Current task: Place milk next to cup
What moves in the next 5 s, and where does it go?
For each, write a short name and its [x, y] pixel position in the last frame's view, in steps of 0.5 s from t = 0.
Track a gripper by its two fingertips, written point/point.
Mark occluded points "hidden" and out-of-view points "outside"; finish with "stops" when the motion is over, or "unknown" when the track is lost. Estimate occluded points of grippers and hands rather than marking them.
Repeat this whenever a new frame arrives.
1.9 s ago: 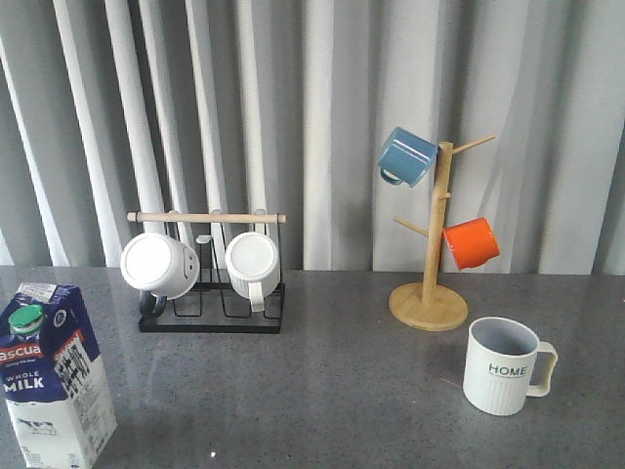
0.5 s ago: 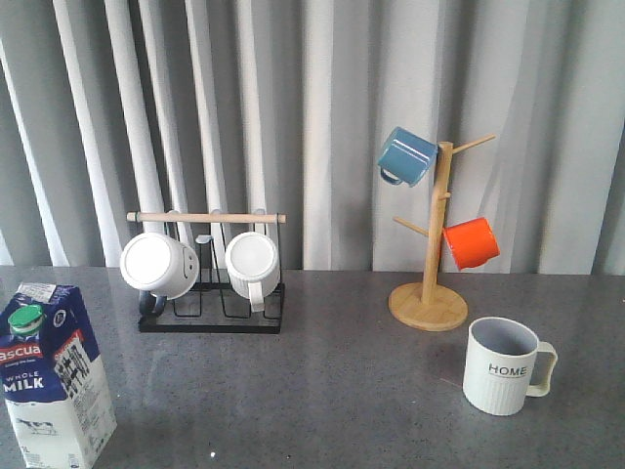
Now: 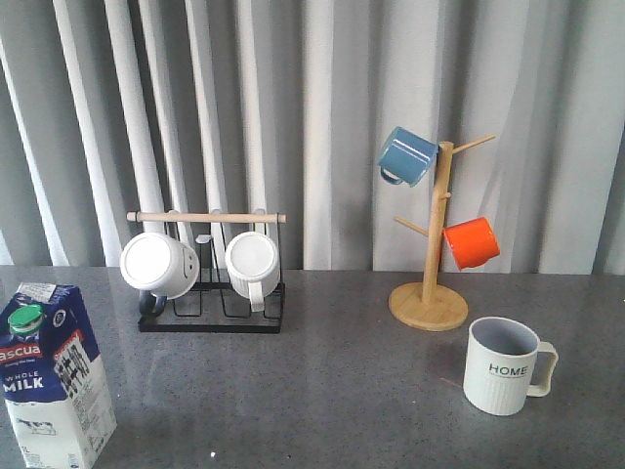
white HOME mug: [506, 365] [506, 365] [506, 365] [506, 365] [506, 365] [506, 365] [505, 361] [455, 362] [403, 377] [351, 392] [349, 393]
robot's right gripper: outside outside outside [611, 391]/outside [567, 369]/[620, 370] [561, 370]/[610, 370] [548, 366]/[551, 366] [439, 339]/[442, 339] [395, 383]/[397, 383] [388, 384]/[407, 383] [397, 398]/[423, 392]

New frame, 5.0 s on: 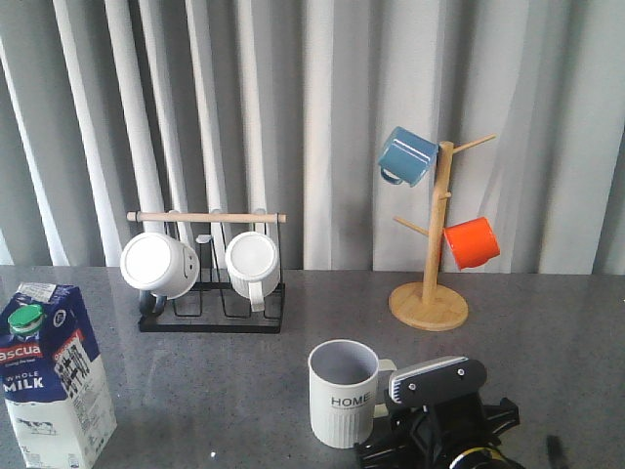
blue and white milk carton: [56, 377] [56, 377] [56, 377] [56, 377] [56, 377] [56, 377] [56, 377] [52, 374] [51, 338] [55, 290] [141, 315]
robot's left gripper: outside outside outside outside outside outside/[59, 298] [12, 332]/[78, 327] [38, 338]/[74, 337] [36, 332]/[72, 331] [16, 258]/[59, 251] [181, 262]/[219, 259]
robot's right gripper: [398, 399]/[424, 392] [516, 294]/[547, 284] outside outside stops

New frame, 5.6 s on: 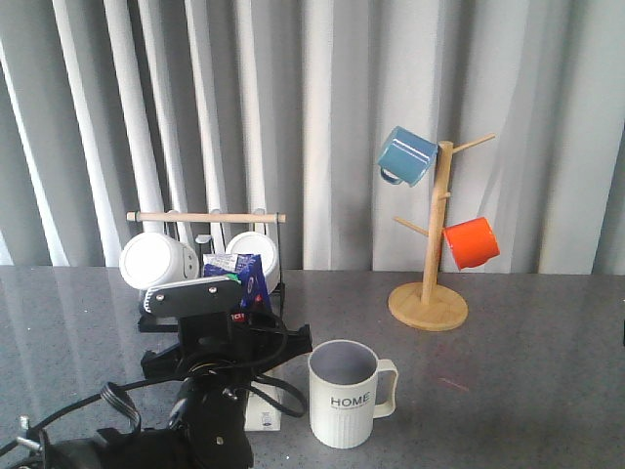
blue and white milk carton: [241, 343] [257, 354] stops
robot's left gripper: [225, 313]/[260, 307] [247, 326]/[281, 324] [247, 326]/[282, 324] [246, 326]/[280, 324] [234, 326]/[291, 323] [216, 261]/[280, 254] [191, 137]/[191, 137] [264, 99]/[264, 99] [159, 214]/[159, 214] outside outside

